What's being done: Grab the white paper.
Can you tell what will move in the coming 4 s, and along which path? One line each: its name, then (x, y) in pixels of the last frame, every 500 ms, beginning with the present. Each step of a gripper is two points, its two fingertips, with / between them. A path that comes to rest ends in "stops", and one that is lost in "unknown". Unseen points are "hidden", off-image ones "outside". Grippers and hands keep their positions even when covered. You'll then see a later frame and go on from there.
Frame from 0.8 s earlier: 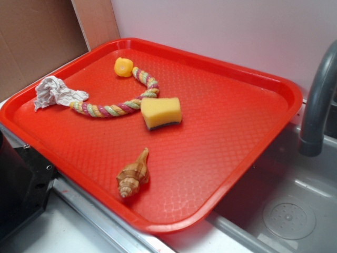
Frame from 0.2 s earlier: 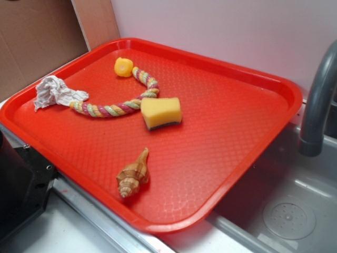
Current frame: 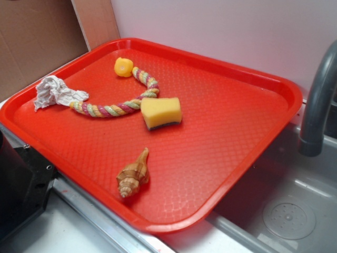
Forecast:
crumpled white paper: (58, 94) (58, 94) (58, 94) (58, 94) (58, 94) (56, 97) (56, 92) (59, 72) (56, 46)
robot's right gripper: outside outside/(29, 15) outside/(37, 40) (13, 74)/(52, 56) (37, 94)/(71, 78) (44, 105)/(69, 92) (51, 97)/(64, 91) (57, 69)/(70, 68) (70, 44)/(80, 46)

